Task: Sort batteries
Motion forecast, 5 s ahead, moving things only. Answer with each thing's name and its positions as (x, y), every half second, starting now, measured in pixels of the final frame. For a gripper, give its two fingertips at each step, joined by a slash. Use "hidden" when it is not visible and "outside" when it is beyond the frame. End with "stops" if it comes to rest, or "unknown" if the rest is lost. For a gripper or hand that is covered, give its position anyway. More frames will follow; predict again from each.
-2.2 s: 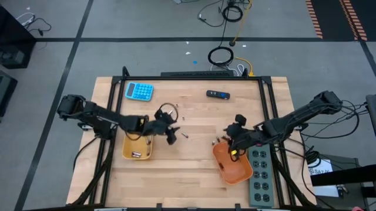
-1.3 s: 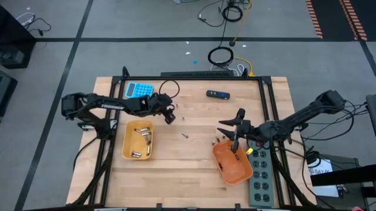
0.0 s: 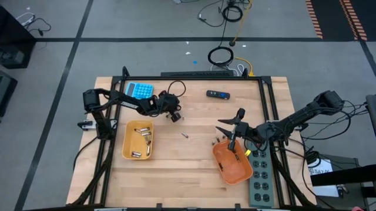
robot's left gripper: (178, 104)/(179, 105) (170, 125)/(170, 126) (143, 137)/(147, 141) (161, 121)/(165, 126) (168, 113)/(172, 118) (167, 111)/(171, 117) (167, 111)/(171, 117) (170, 116)/(171, 117) (157, 135)/(158, 136) (139, 151)/(139, 152) (136, 145)/(137, 146)
robot's right gripper: (216, 126)/(218, 120) (216, 125)/(218, 119) (215, 123)/(216, 117) (215, 122)/(216, 116) (214, 123)/(216, 117) (214, 123)/(216, 118) (214, 123)/(216, 118) (214, 123)/(216, 118) (214, 124)/(216, 118) (214, 126)/(215, 121) (207, 125)/(209, 120)

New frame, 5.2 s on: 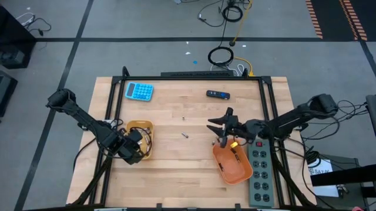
robot's left gripper: (138, 144)/(139, 145) (141, 141)/(142, 142) (139, 138)/(143, 142) (147, 129)/(153, 134) (171, 125)/(176, 131) (177, 117)/(182, 122) (177, 116)/(185, 123) (182, 115)/(189, 121) (184, 115)/(188, 119) (181, 125)/(181, 126) (154, 145)/(155, 146)
robot's right gripper: (207, 125)/(208, 120) (215, 127)/(215, 124) (215, 128)/(216, 125) (214, 129)/(215, 126) (214, 131)/(215, 128) (214, 131)/(215, 128) (214, 131)/(215, 128) (214, 131)/(215, 128) (214, 131)/(215, 128) (215, 131)/(215, 128) (217, 126)/(218, 123)

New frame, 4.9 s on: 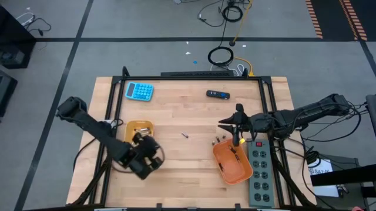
robot's left gripper: (160, 145)/(161, 146) (147, 146)/(147, 147) (150, 143)/(156, 148) (176, 133)/(182, 139) (185, 128)/(189, 135) (184, 132)/(185, 140) (183, 130)/(182, 138) (186, 138)/(186, 140) (178, 140)/(178, 141) (150, 142)/(150, 143) (154, 131)/(158, 138)
robot's right gripper: (218, 126)/(218, 122) (216, 126)/(216, 123) (215, 117)/(215, 113) (219, 115)/(220, 111) (219, 115)/(220, 111) (221, 124)/(221, 121) (225, 129)/(226, 126) (225, 131)/(225, 127) (226, 122)/(227, 118) (226, 111)/(227, 107) (230, 119)/(230, 116)

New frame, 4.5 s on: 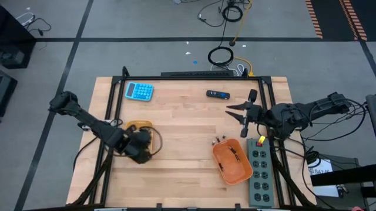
robot's left gripper: (150, 142)/(150, 143) (154, 131)/(158, 138) (158, 131)/(163, 139) (167, 145)/(168, 154) (168, 150)/(168, 160) (169, 152)/(169, 161) (169, 157)/(169, 167) stops
robot's right gripper: (226, 111)/(227, 107) (230, 119)/(230, 116) (218, 130)/(219, 127) (211, 139)/(213, 135) (209, 145)/(212, 137) (209, 146)/(212, 139) (212, 145)/(215, 139) (215, 148)/(218, 141) (218, 146)/(220, 139) (219, 143)/(220, 142) (215, 140)/(215, 139)

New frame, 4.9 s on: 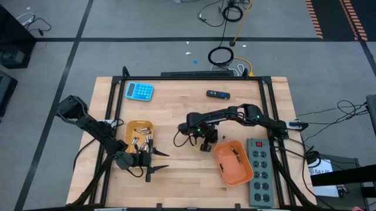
robot's left gripper: (169, 156)/(169, 166) (170, 154)/(170, 164) (177, 150)/(178, 159) (178, 148)/(180, 157) (178, 140)/(181, 147) (170, 139)/(171, 148) (168, 136)/(170, 146) (168, 135)/(170, 147) (165, 132)/(168, 142) stops
robot's right gripper: (217, 141)/(218, 140) (210, 134)/(210, 133) (238, 155)/(242, 147) (224, 135)/(229, 128) (226, 133)/(230, 126) (230, 133)/(235, 127) (223, 132)/(228, 126) (223, 134)/(229, 129) (223, 136)/(229, 130) (221, 135)/(227, 130) (219, 133)/(225, 128)

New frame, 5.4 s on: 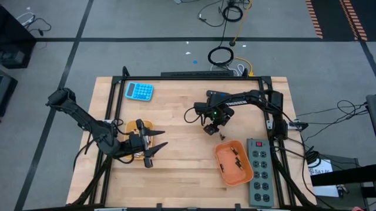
robot's left gripper: (165, 132)/(168, 143) (165, 134)/(167, 145) (165, 134)/(167, 145) (165, 134)/(167, 145) (165, 134)/(167, 145) (160, 137)/(163, 148) (158, 140)/(161, 151) (157, 141)/(159, 152) (155, 137)/(158, 147) (155, 134)/(159, 144) (155, 134)/(159, 144)
robot's right gripper: (218, 132)/(223, 126) (218, 135)/(224, 129) (222, 136)/(226, 132) (224, 135)/(224, 134) (214, 128)/(214, 128) (221, 136)/(224, 130) (224, 134)/(226, 127) (230, 131)/(232, 124) (225, 140)/(224, 132) (223, 147)/(220, 139) (209, 149)/(208, 144)

